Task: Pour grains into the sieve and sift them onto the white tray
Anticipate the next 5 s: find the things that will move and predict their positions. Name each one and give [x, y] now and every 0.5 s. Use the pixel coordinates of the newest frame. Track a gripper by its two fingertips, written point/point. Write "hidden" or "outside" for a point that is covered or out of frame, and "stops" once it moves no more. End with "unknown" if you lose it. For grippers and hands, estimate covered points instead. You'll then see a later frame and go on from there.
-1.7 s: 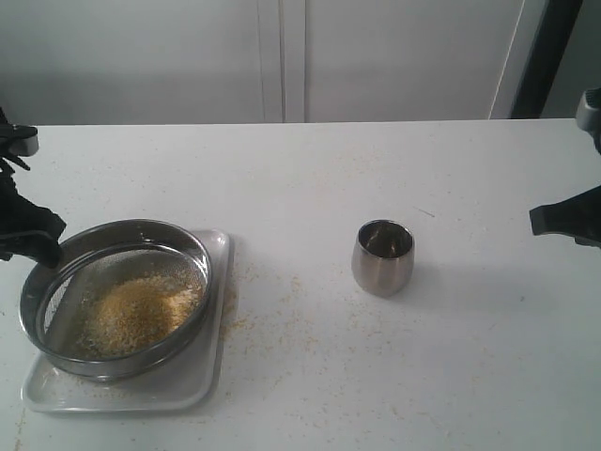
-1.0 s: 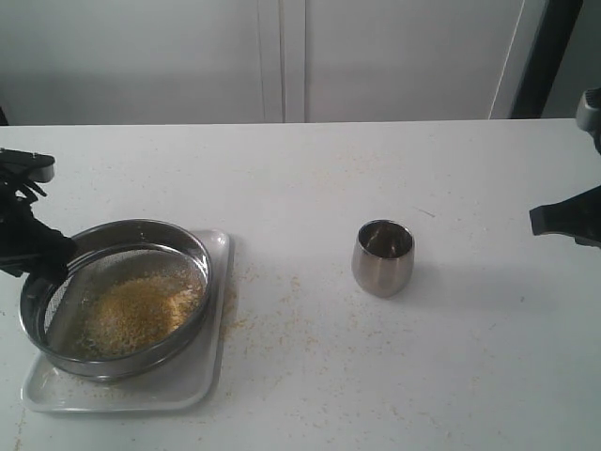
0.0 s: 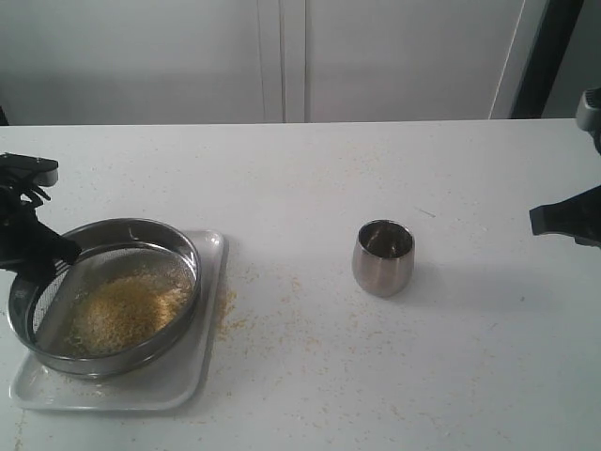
round metal sieve: [104, 297] [104, 290] [103, 284] [102, 277] [103, 282] [103, 287] [100, 280] [101, 273] [104, 262] [102, 257] [102, 251]
robot's left gripper: [40, 272]/[49, 273] [52, 275]/[61, 275] [44, 262]/[52, 261] [38, 260]/[47, 259] [37, 249]/[45, 249] [45, 263]/[53, 262] [33, 257]/[41, 256] [34, 225]/[42, 224] [36, 245]/[45, 244] [36, 256]/[45, 255] [39, 263]/[48, 262]

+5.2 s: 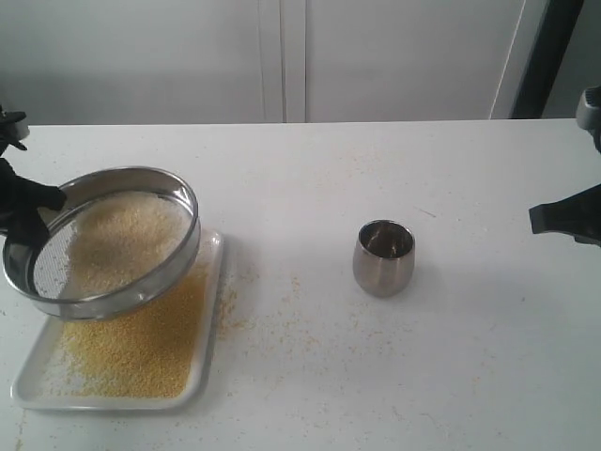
round metal sieve: [101, 243] [97, 256] [97, 249] [98, 243] [98, 239] [100, 235] [94, 283] [102, 253] [104, 246] stops
robot's left gripper: [37, 233]/[45, 232] [29, 246]/[38, 245] [26, 250]/[35, 248] [26, 253]/[35, 252] [38, 254]/[47, 254] [32, 235]/[41, 233] [33, 247]/[40, 248] [36, 247]/[45, 246] [44, 230]/[52, 230] [43, 252]/[51, 253] [37, 235]/[46, 233]

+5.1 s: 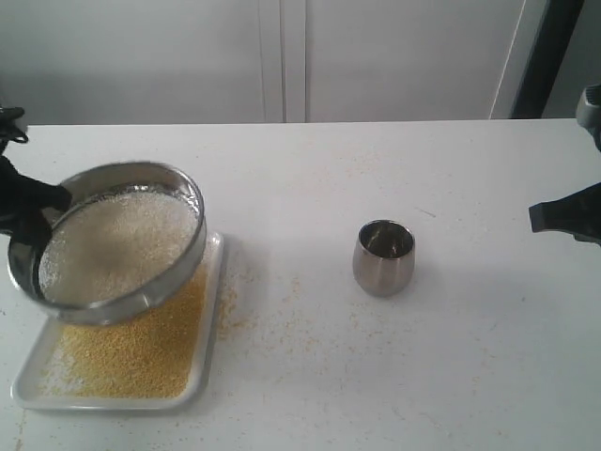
round metal sieve: [107, 243] [110, 253] [106, 241] [112, 267] [112, 273] [112, 278] [114, 283] [119, 285] [125, 288] [126, 280] [127, 272]
robot's left gripper: [40, 234]/[49, 232] [50, 245]/[59, 245] [52, 246]/[59, 247] [41, 231]/[50, 229] [54, 240]/[61, 242] [44, 248]/[52, 247] [52, 227]/[61, 225] [74, 215]/[82, 216] [80, 236]/[87, 238] [66, 235]/[75, 234] [69, 235]/[78, 236]

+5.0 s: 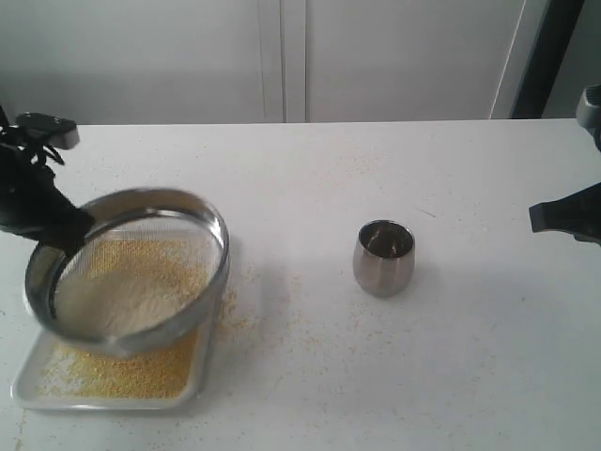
round metal sieve: [127, 272] [116, 268] [98, 262] [118, 225] [123, 216] [118, 225] [122, 231] [131, 236] [118, 292] [94, 284] [124, 256]
robot's left gripper: [69, 235]/[78, 236] [50, 254]/[59, 253] [18, 239]/[27, 238] [54, 241]/[63, 240] [62, 205]/[71, 204] [49, 204]/[58, 203] [80, 213]/[87, 214] [67, 221]/[76, 221] [72, 244]/[79, 246] [38, 241]/[45, 243] [74, 232]/[82, 232]

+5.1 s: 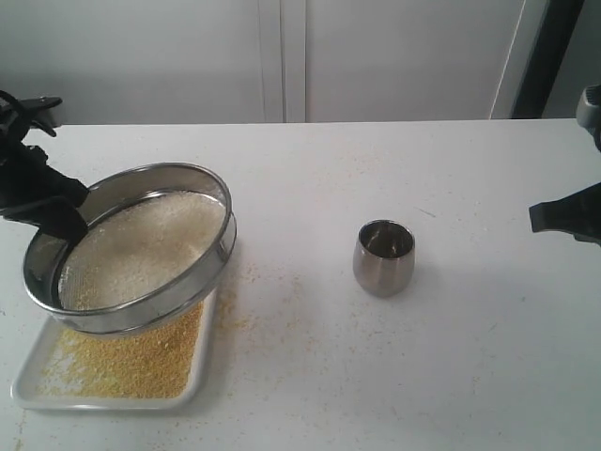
round metal sieve: [130, 250] [224, 312] [261, 327] [298, 342] [315, 348] stops
robot's left gripper: [77, 229]/[85, 229] [175, 252]/[182, 255] [240, 296]/[247, 299] [255, 292]/[262, 295] [260, 291]/[267, 293] [247, 273]/[288, 286] [244, 252]/[287, 264] [186, 258]/[189, 260] [149, 230]/[152, 232] [136, 245]/[139, 247] [98, 167]/[102, 169]

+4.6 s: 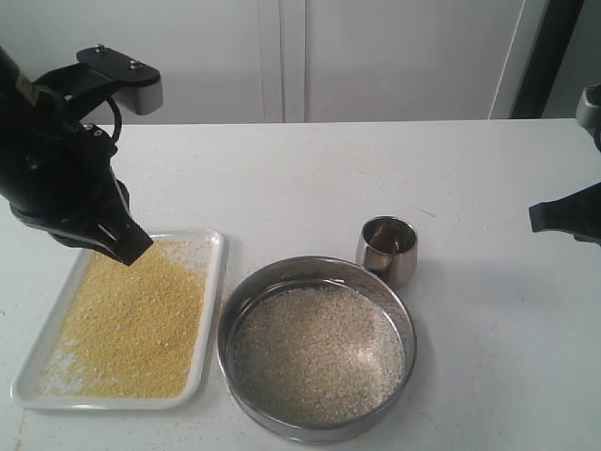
robot's left gripper: [137, 243]/[141, 245] [71, 140]/[75, 142] outside outside outside outside outside stops
robot's right gripper: [581, 228]/[581, 228] [581, 228]/[581, 228] [581, 228]/[581, 228] [581, 228]/[581, 228] [581, 228]/[581, 228] [581, 228]/[581, 228] [581, 228]/[581, 228] [581, 228]/[581, 228] [581, 228]/[581, 228] [584, 221]/[585, 221] outside

